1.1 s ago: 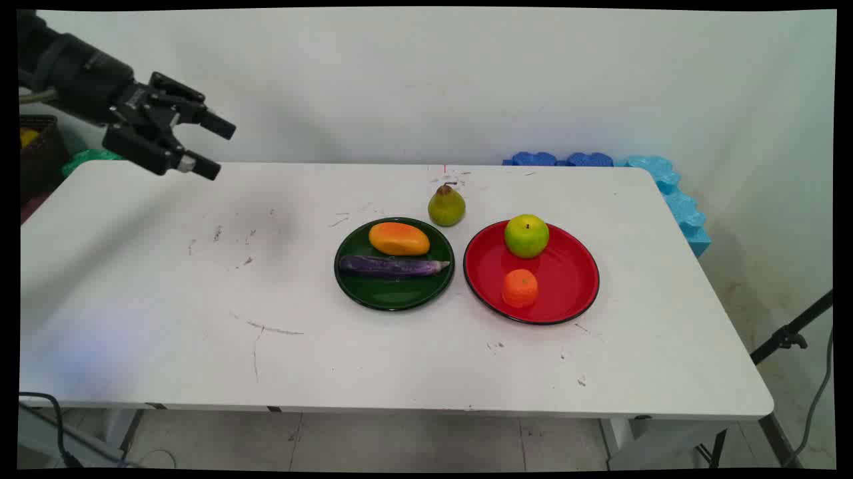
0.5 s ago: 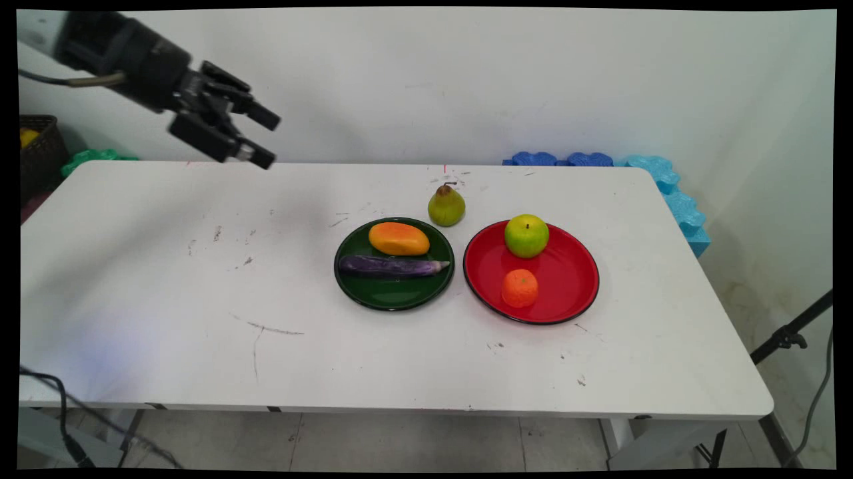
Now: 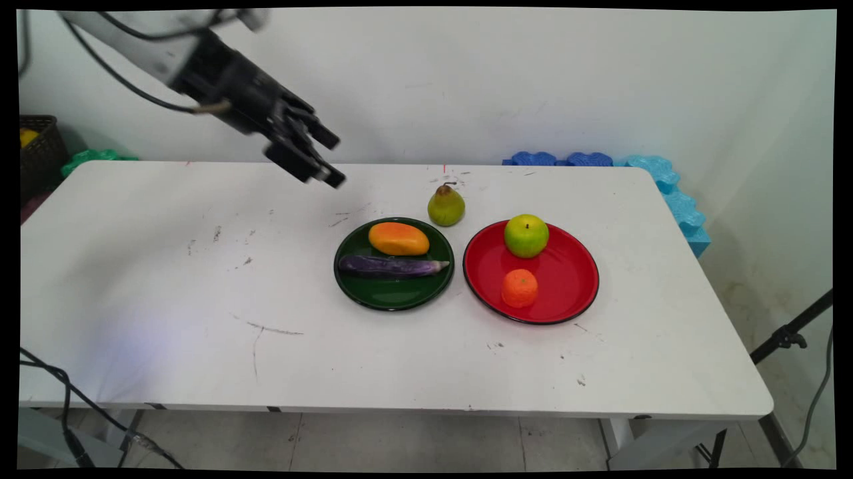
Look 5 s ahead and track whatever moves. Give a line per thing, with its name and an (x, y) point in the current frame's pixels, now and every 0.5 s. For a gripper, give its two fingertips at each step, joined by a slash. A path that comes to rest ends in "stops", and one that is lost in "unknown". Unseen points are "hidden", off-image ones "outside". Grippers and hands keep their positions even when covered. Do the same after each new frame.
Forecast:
purple eggplant: (392, 267) (392, 267) (392, 267) (392, 267) (392, 267) (391, 268) (388, 270) (396, 251) (414, 245) (438, 279) (448, 321)
black robot gripper: (341, 182)/(336, 144) (370, 216)/(366, 177) (381, 244)/(381, 203) (382, 265)/(387, 225) (381, 275)/(391, 239) (381, 279)/(390, 252) (380, 275)/(385, 259) (392, 256)/(396, 240) (413, 250)/(418, 234) (433, 285)/(440, 267) (441, 327)/(448, 310)

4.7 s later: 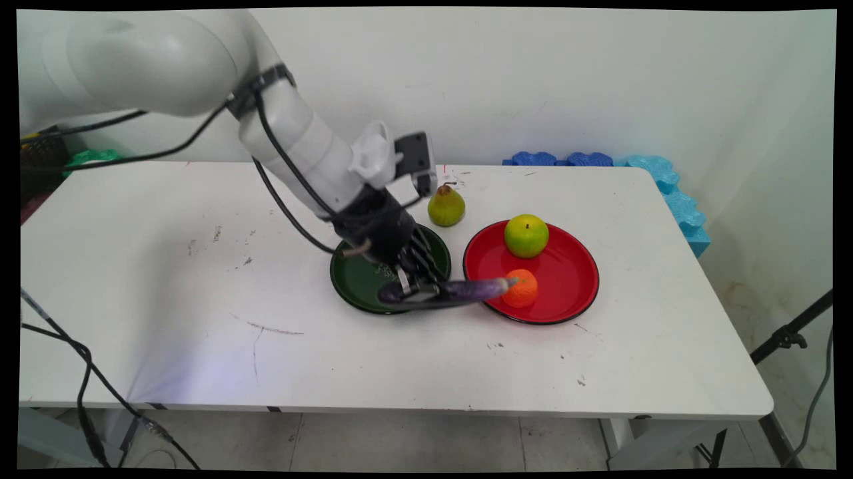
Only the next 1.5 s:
purple eggplant: (444, 293) (450, 335) (453, 352) (456, 366)
black robot gripper: (437, 298)/(444, 281) (443, 342)/(450, 324) (451, 364)/(455, 338) (459, 384)/(461, 349)

